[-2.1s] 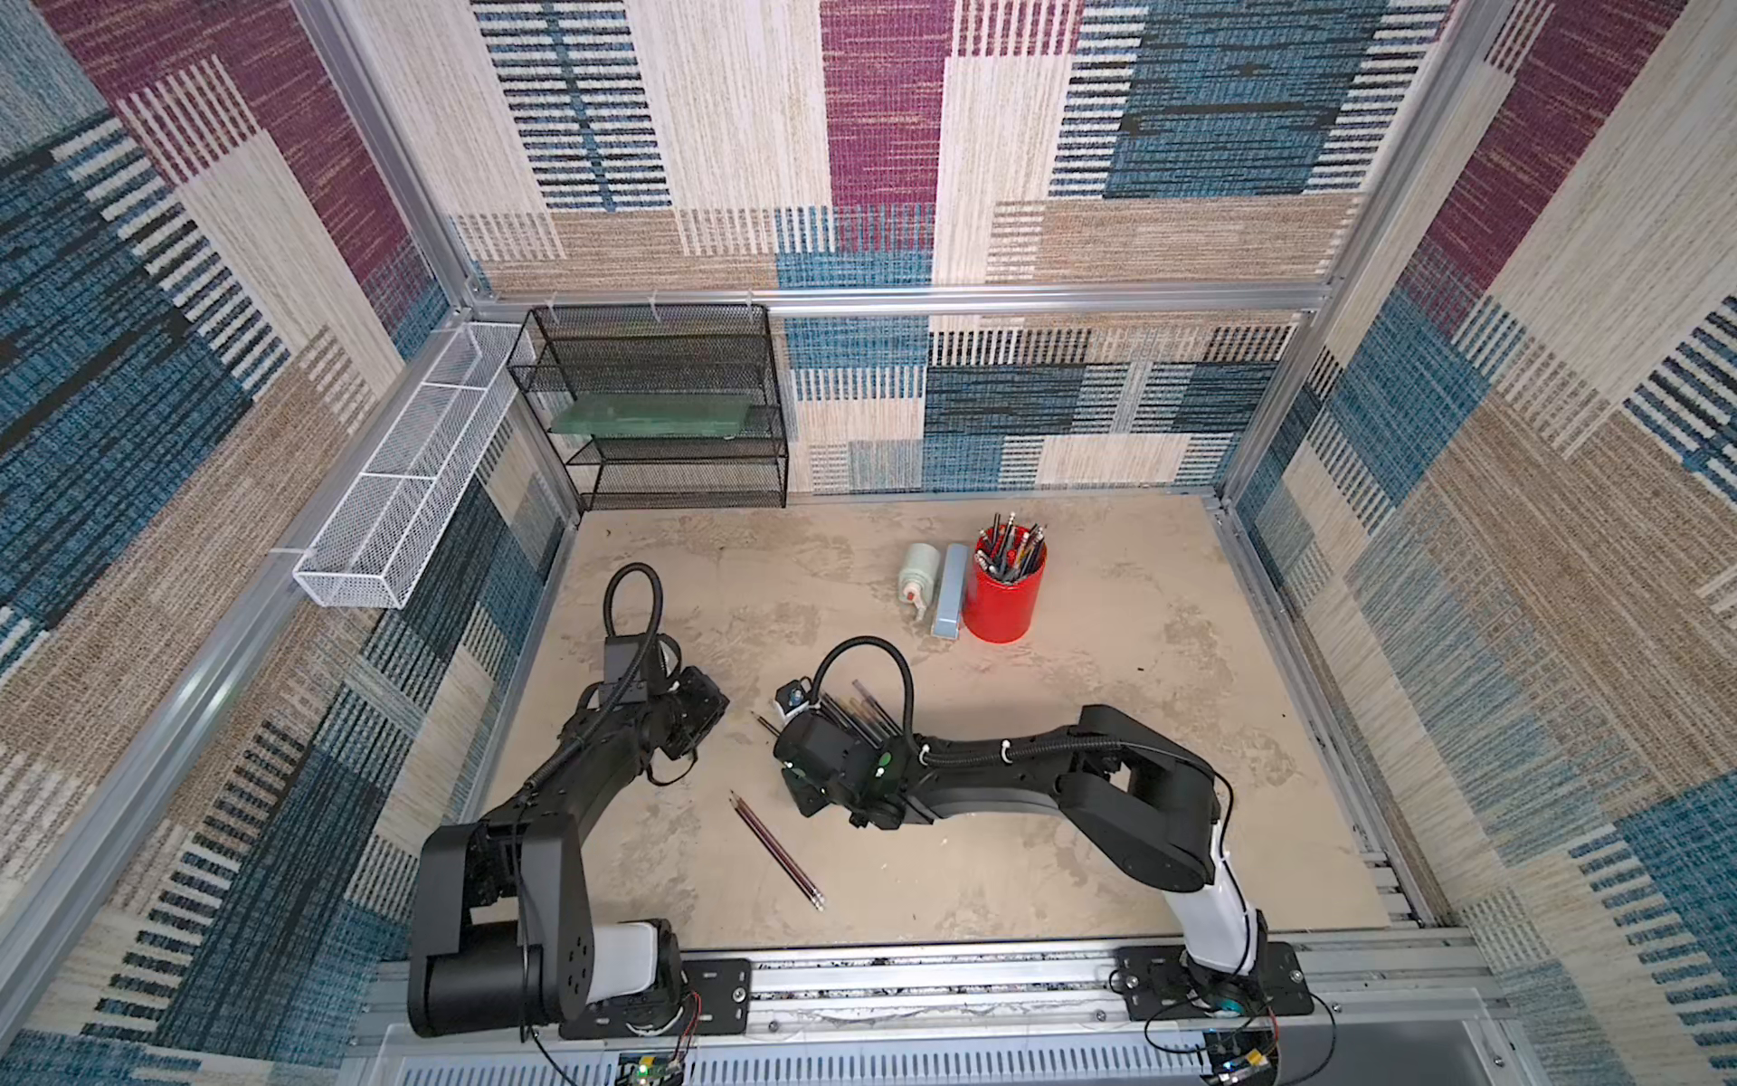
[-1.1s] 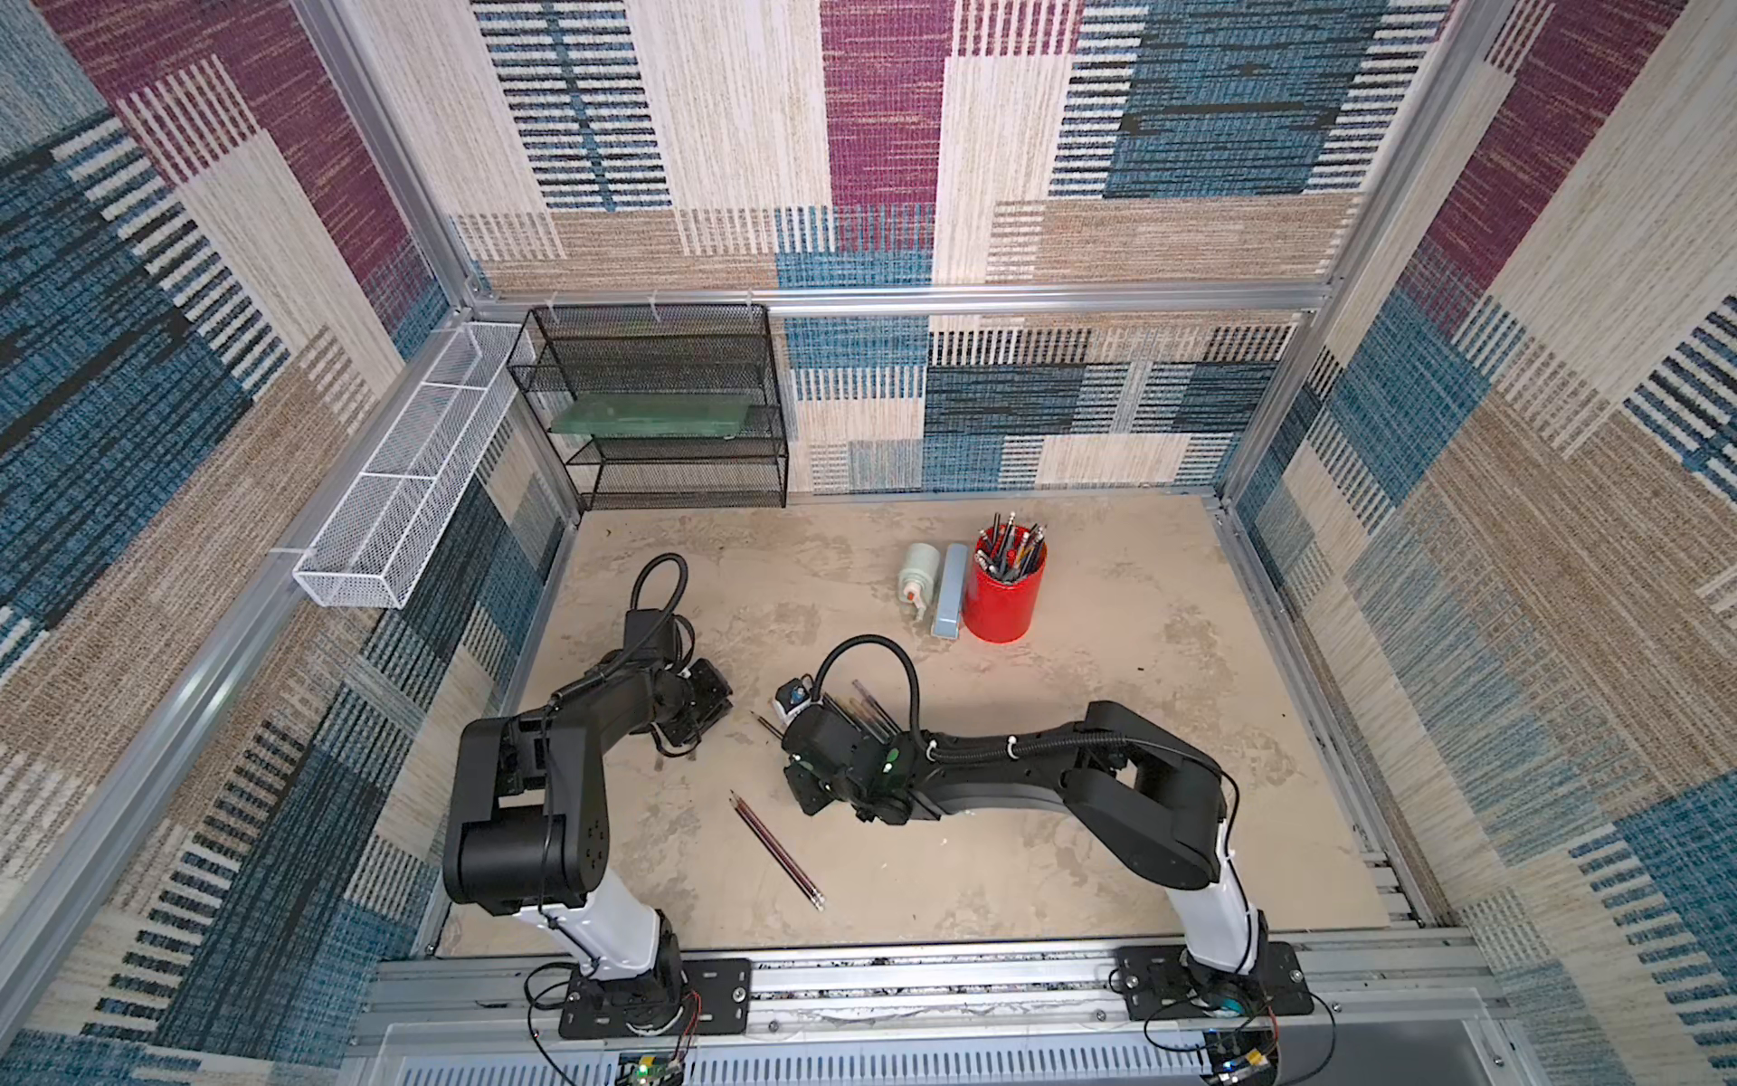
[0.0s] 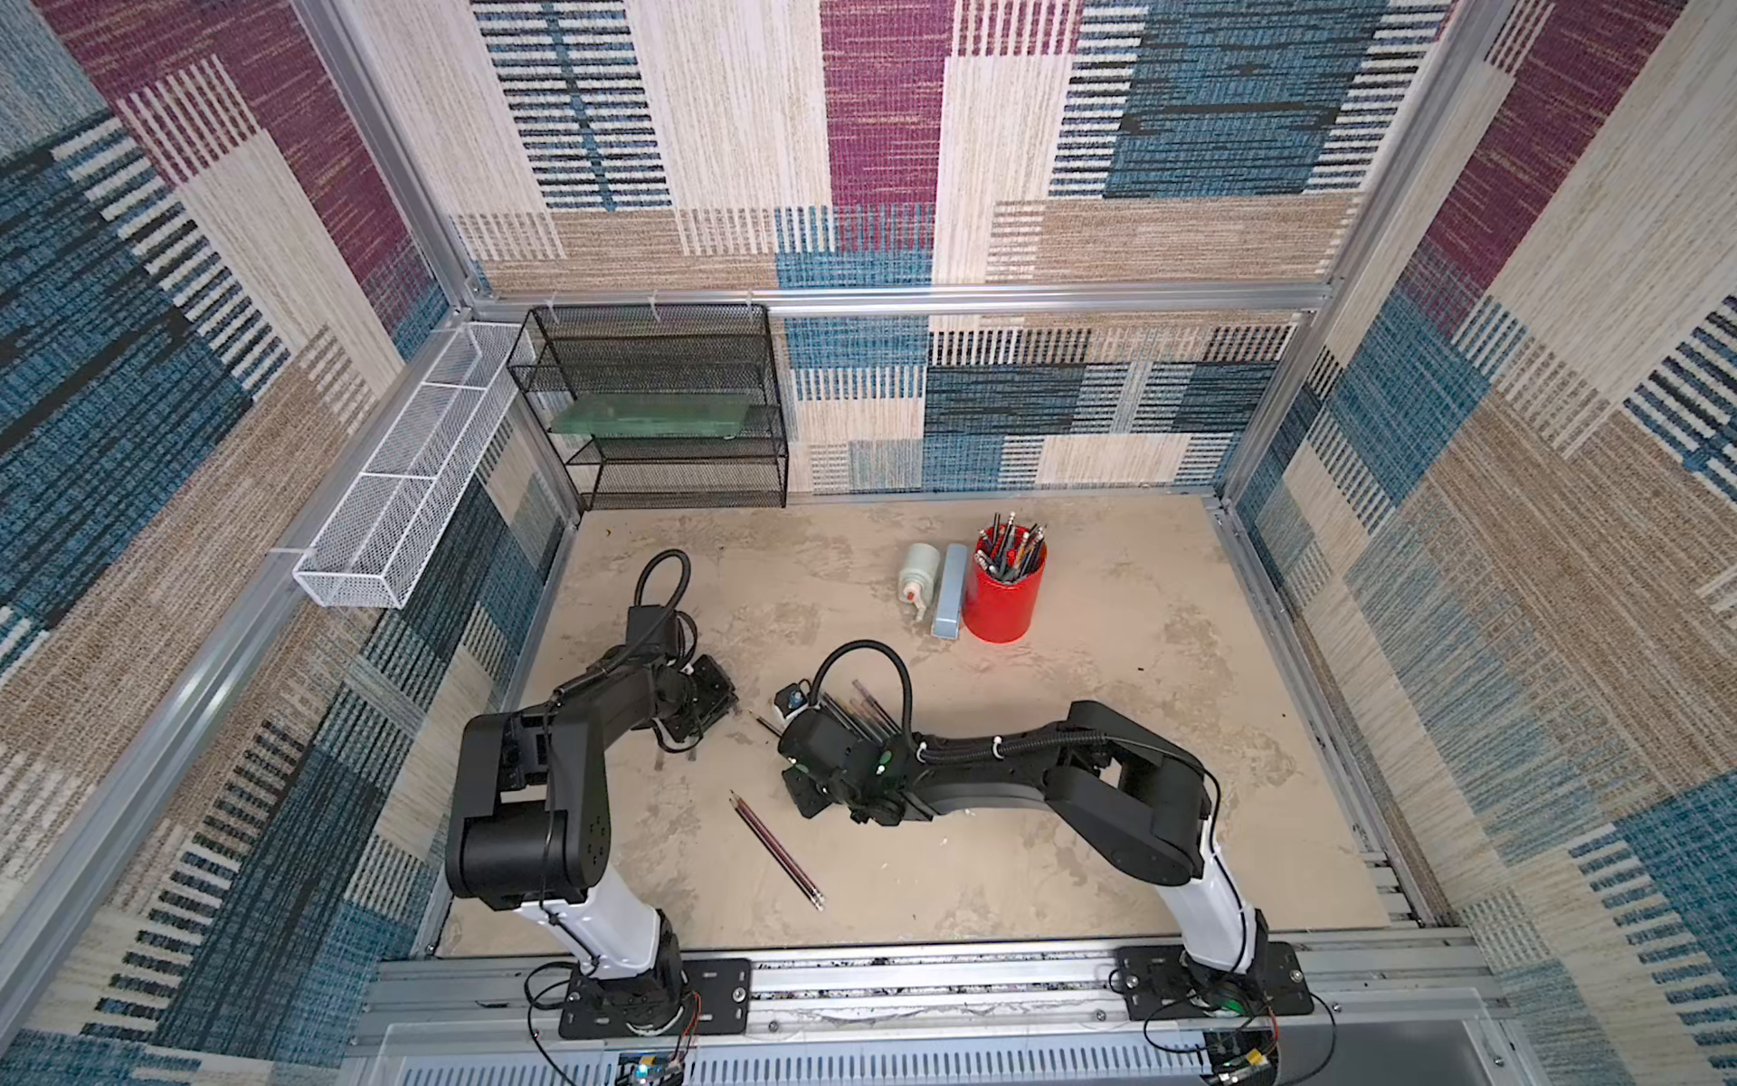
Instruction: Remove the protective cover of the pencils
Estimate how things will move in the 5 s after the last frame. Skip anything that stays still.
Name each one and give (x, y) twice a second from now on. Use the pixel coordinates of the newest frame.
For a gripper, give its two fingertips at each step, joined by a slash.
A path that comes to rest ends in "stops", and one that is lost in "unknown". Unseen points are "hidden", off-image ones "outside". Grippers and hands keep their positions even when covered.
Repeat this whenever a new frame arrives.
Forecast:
dark pencil: (806, 757) (801, 762) (809, 757) (809, 757) (808, 757) (806, 757) (804, 757) (800, 761) (794, 770) (785, 792) (787, 812)
robot's left gripper: (727, 709)/(736, 699) (718, 713)/(735, 696) (642, 748)/(669, 718) (642, 764)/(668, 726) (667, 747)/(688, 710) (679, 751)/(699, 712) (693, 742)/(711, 703) (694, 746)/(712, 706) (694, 748)/(712, 707) stops
robot's right gripper: (796, 768)/(800, 765) (791, 779)/(796, 775) (801, 755)/(810, 749) (800, 758)/(810, 751) (798, 760)/(807, 753) (798, 758)/(807, 752) (798, 757)/(807, 751) (794, 768)/(802, 763) (791, 776)/(795, 773) (790, 803)/(794, 801) (794, 824)/(798, 822)

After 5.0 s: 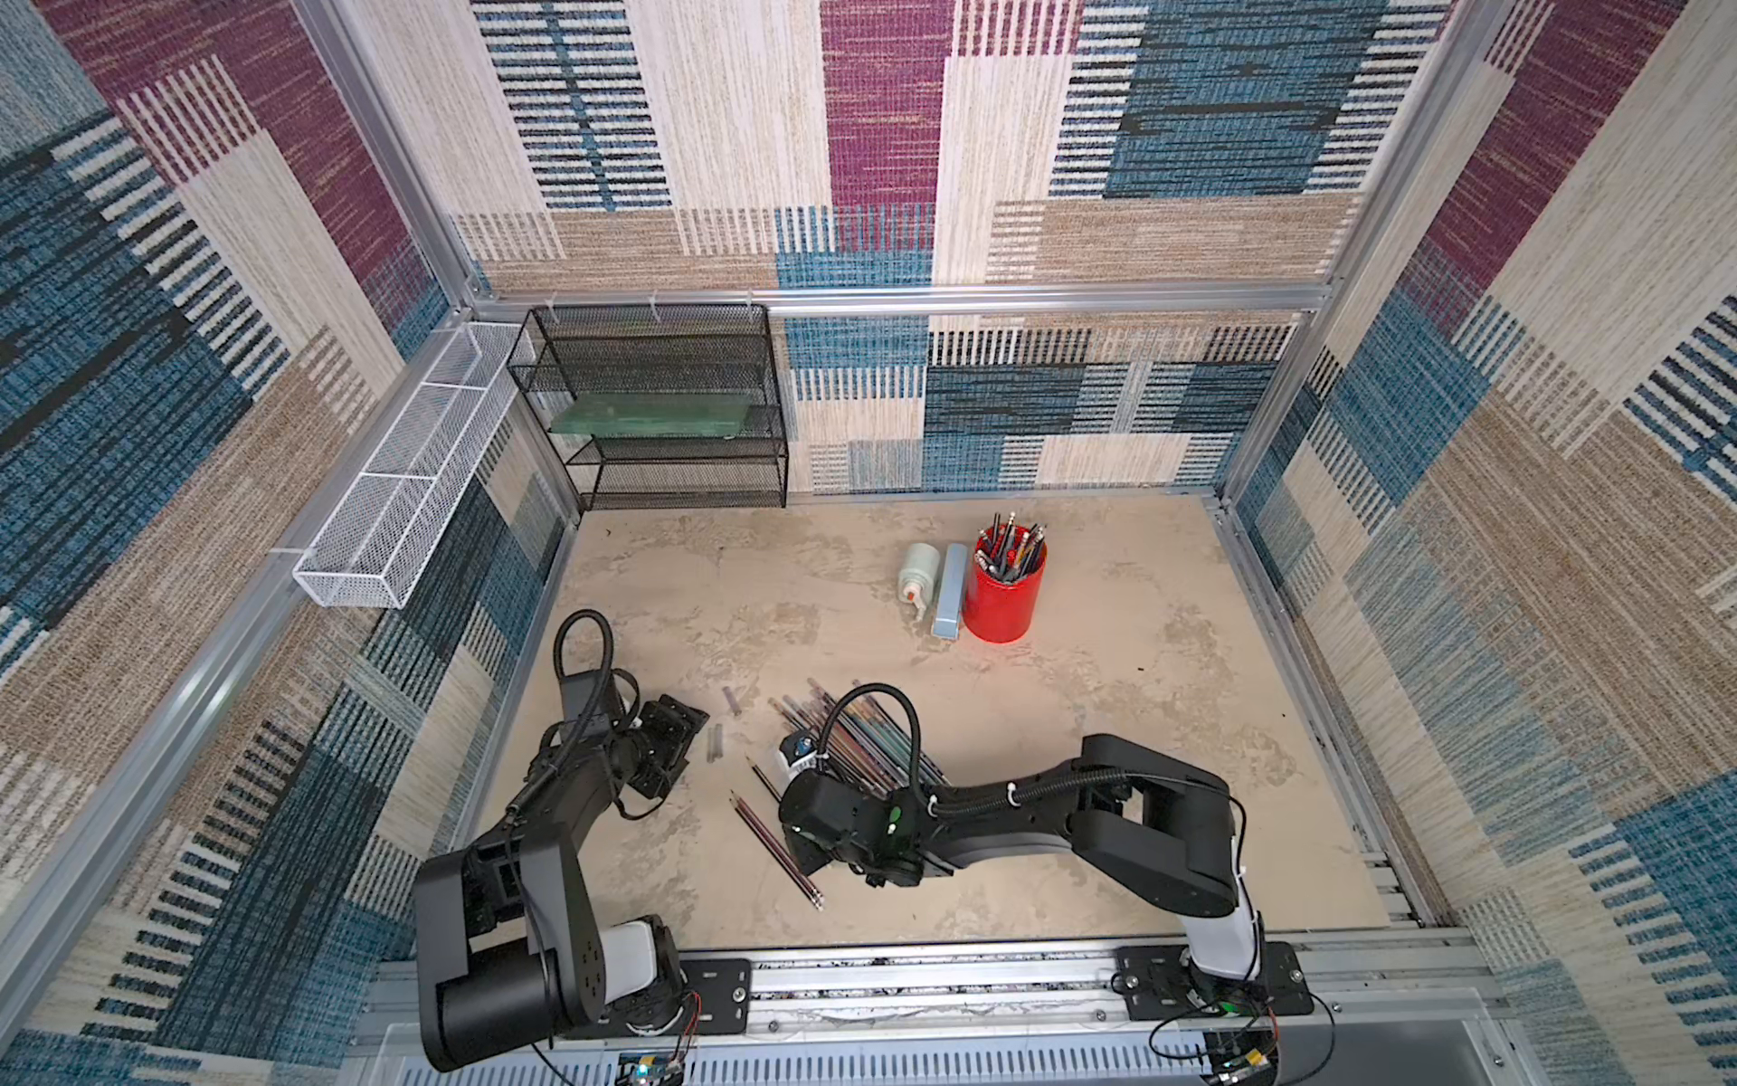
robot's left gripper: (686, 759)/(706, 717) (677, 737)/(698, 696) (671, 722)/(694, 683) (674, 723)/(697, 684) (674, 722)/(696, 684) (674, 723)/(696, 684) (674, 724)/(697, 685) (674, 724)/(697, 685) (674, 724)/(697, 685) (674, 724)/(697, 685) (655, 749)/(683, 692)
robot's right gripper: (793, 823)/(797, 821) (798, 825)/(810, 818) (834, 771)/(844, 766) (839, 782)/(847, 777) (834, 785)/(843, 780) (846, 775)/(855, 770) (843, 779)/(853, 774) (848, 769)/(858, 764) (846, 774)/(856, 769) (835, 773)/(843, 769) (825, 773)/(829, 771)

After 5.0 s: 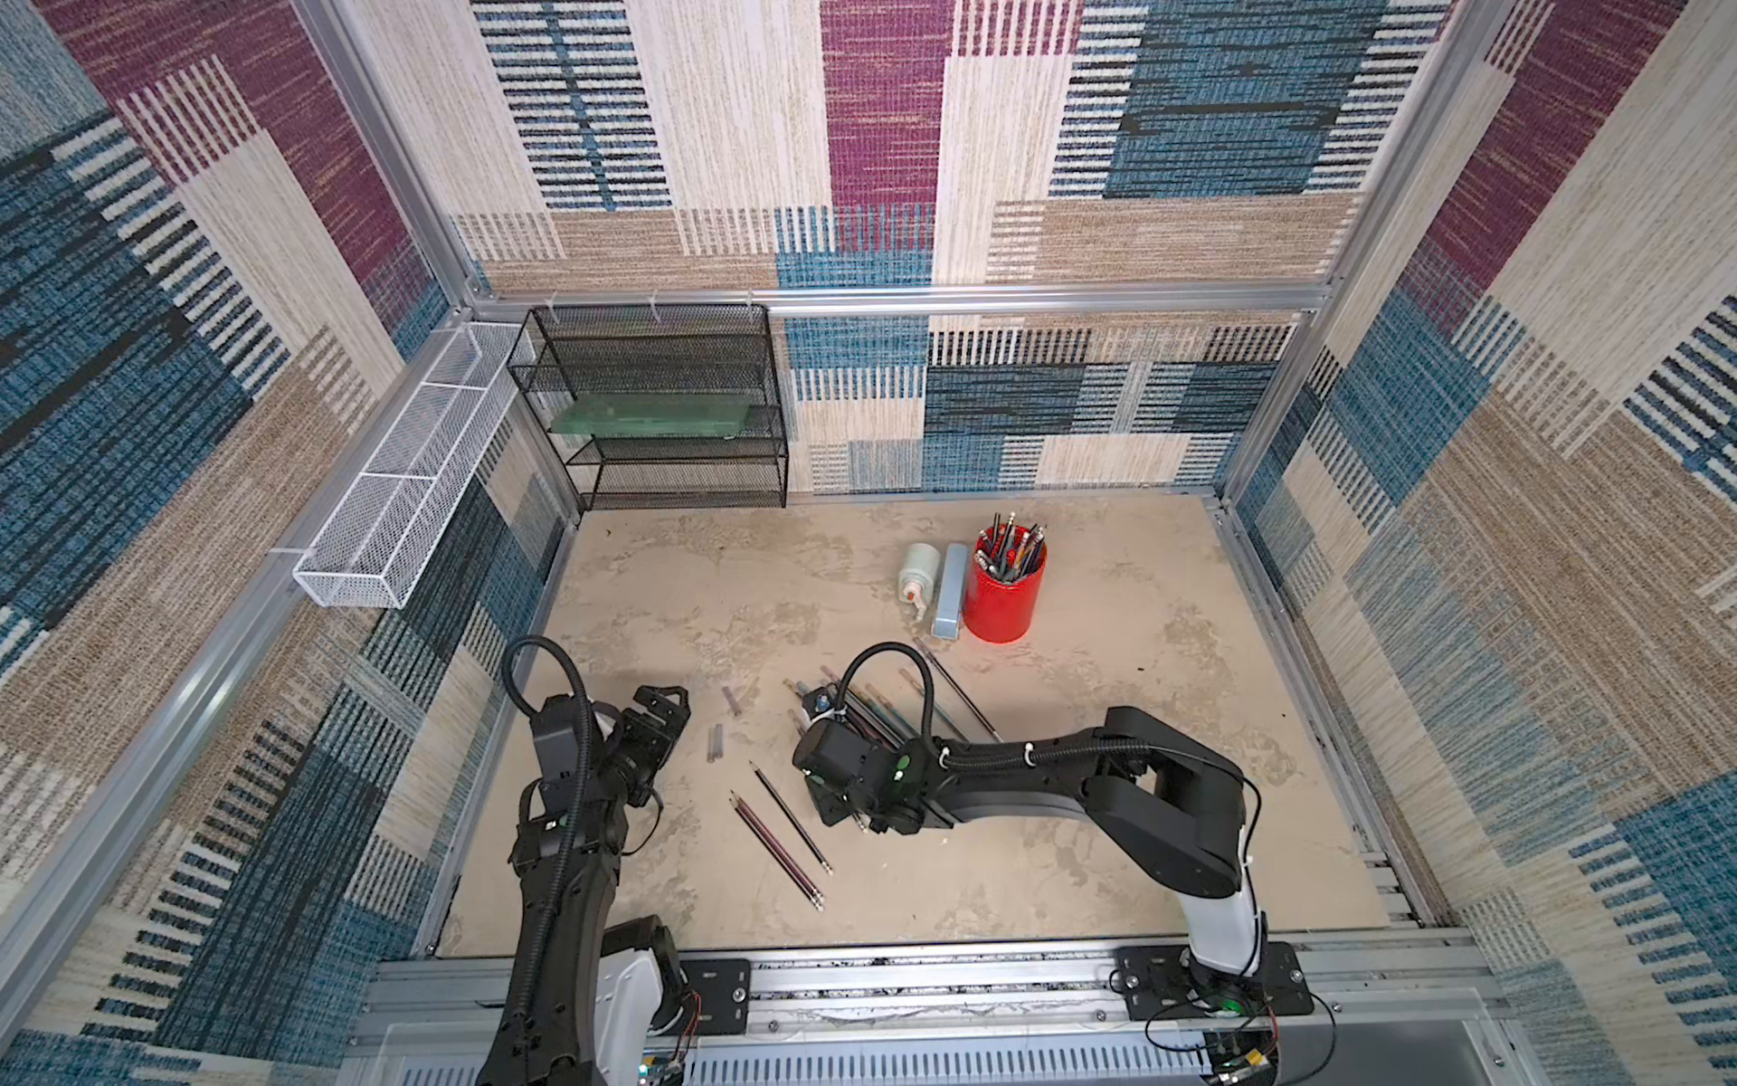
dark pencil: (825, 763) (822, 760) (815, 754) (809, 752) (804, 752) (800, 752) (797, 754) (794, 757) (793, 765) (795, 785) (795, 786)
dark green pencil: (839, 747) (839, 747) (833, 752) (824, 761) (815, 771) (805, 781) (800, 785) (799, 785) (801, 787) stops
robot's left gripper: (655, 749)/(683, 692) (704, 710)/(718, 675) (742, 691)/(756, 668) (752, 687)/(766, 670) (756, 688)/(764, 677) (761, 686)/(763, 683) (751, 690)/(754, 687) (752, 690)/(754, 687) (748, 702)/(751, 698) (733, 696)/(736, 692) (728, 697)/(731, 693)
robot's right gripper: (825, 773)/(829, 771) (815, 761)/(820, 758) (804, 753)/(808, 751) (796, 747)/(801, 745) (790, 745)/(795, 742) (788, 744)/(792, 742) (793, 759)/(794, 758) (777, 748)/(788, 742) (782, 761)/(785, 759) (807, 795)/(810, 793) (807, 801)/(810, 799)

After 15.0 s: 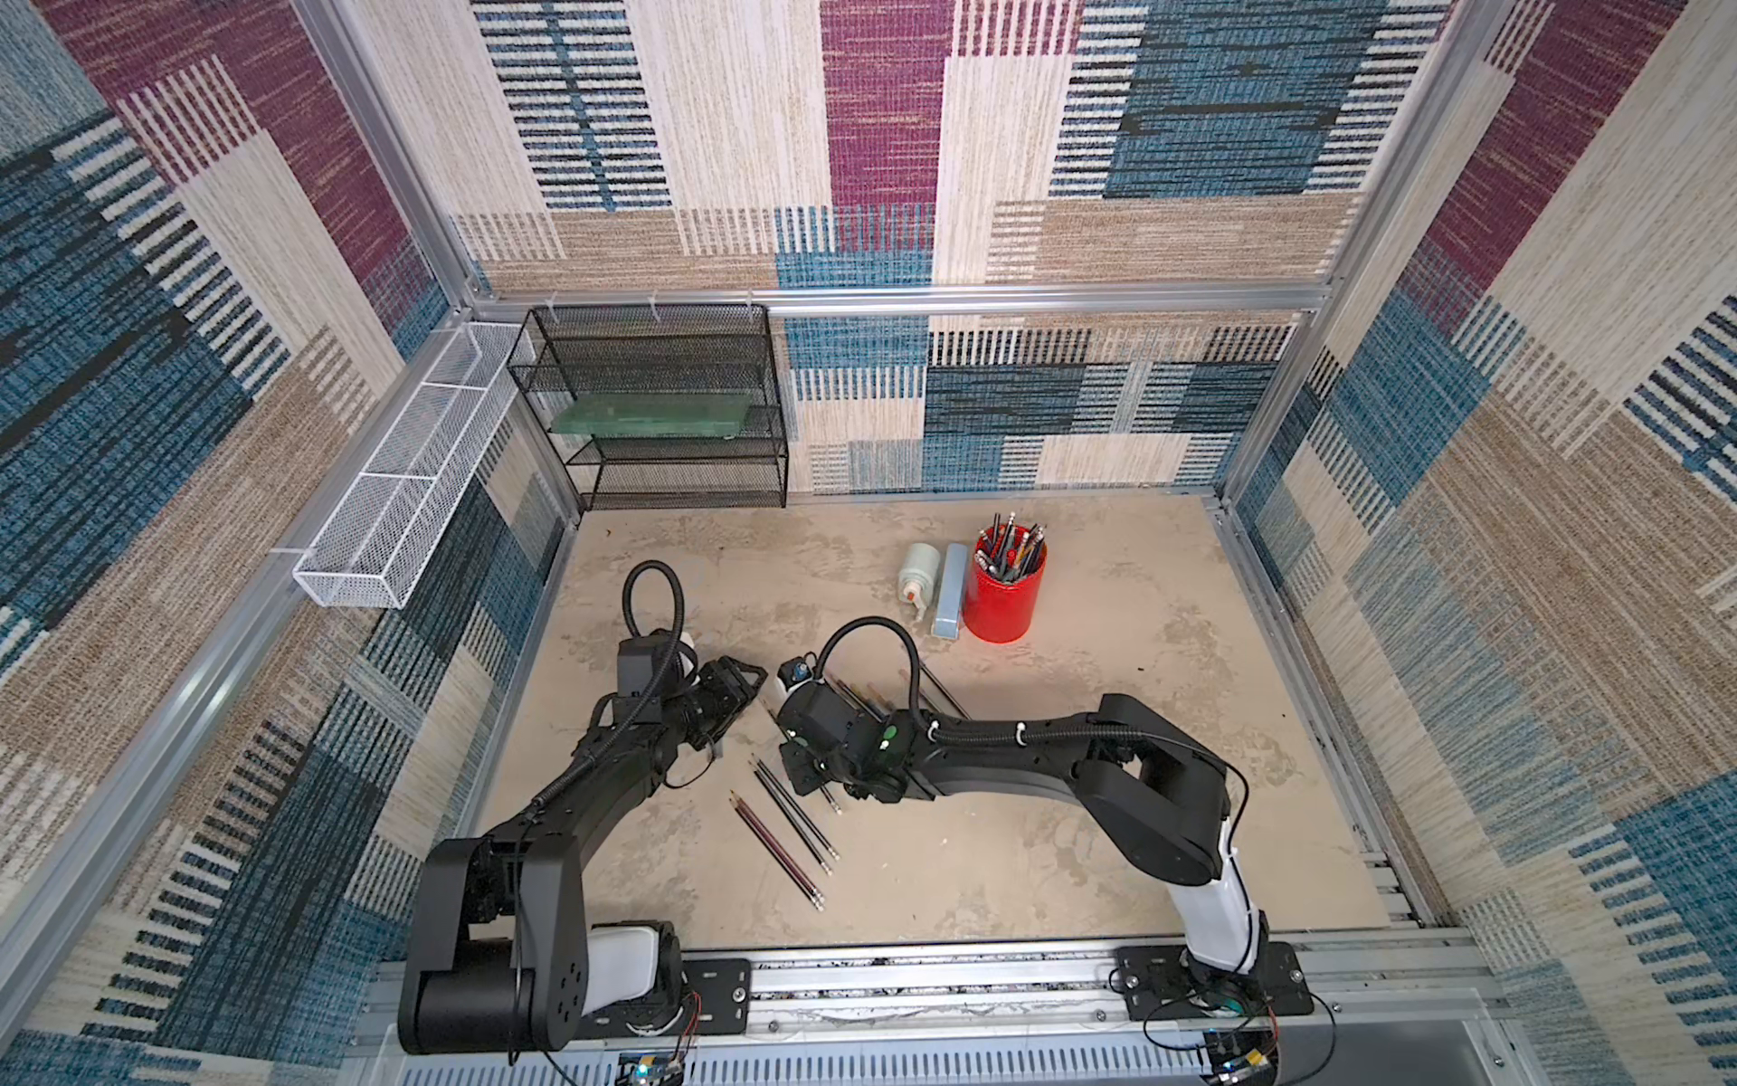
dark green pencil: (801, 752) (787, 744) (790, 751) (798, 772) (809, 783) stops
robot's right gripper: (792, 746)/(796, 744) (773, 730)/(777, 728) (772, 737)/(776, 734) (773, 743)/(777, 741) (800, 782)/(804, 779) (816, 771)/(820, 769) (812, 776)/(815, 774) (806, 769)/(809, 767) stops

